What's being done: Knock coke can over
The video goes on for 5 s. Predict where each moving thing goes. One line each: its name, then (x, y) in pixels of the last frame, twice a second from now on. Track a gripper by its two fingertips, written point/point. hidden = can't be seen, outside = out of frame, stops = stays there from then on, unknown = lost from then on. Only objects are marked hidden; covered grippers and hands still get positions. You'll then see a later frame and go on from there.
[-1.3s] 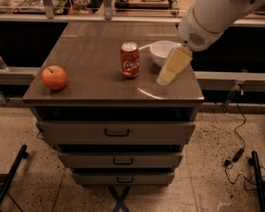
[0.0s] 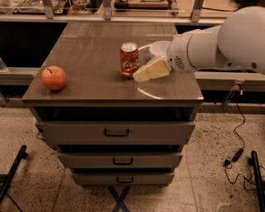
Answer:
robot gripper: (135, 77)/(172, 39) (133, 76)/(171, 38) (128, 74)/(166, 39) (121, 73)/(159, 41) (115, 72)/(152, 44) (110, 74)/(149, 46) (107, 70)/(147, 46) (108, 67)/(148, 45) (110, 65)/(147, 45) (113, 62)/(145, 47) (121, 58)/(140, 51)

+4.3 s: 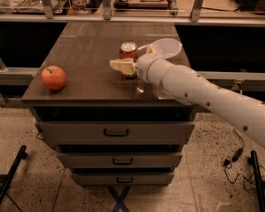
red coke can: (129, 60) (131, 59) (131, 55) (129, 50) (128, 46) (126, 43) (123, 41) (123, 41) (119, 44) (116, 48) (113, 56)
robot gripper: (111, 63)/(146, 46) (118, 60)/(142, 49) (119, 56)/(138, 47) (117, 52)/(135, 42) (115, 49)/(132, 37) (114, 48)/(129, 36) (113, 47)/(127, 35) (112, 48)/(126, 36) (109, 51)/(122, 39) (108, 56)/(118, 44) (108, 65)/(113, 51)

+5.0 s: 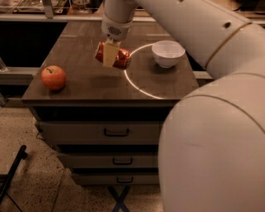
red coke can: (113, 56) (114, 65) (116, 71) (116, 72) (115, 71) (112, 80) stops
robot gripper: (108, 65)/(113, 51) (110, 75)/(113, 59) (113, 82)/(114, 66) (113, 84)/(114, 67) (112, 82)/(114, 66) (111, 94)/(113, 59) (110, 96)/(112, 55) (114, 91)/(116, 50) (118, 85)/(119, 45) (122, 80)/(124, 41) (126, 79)/(129, 40)

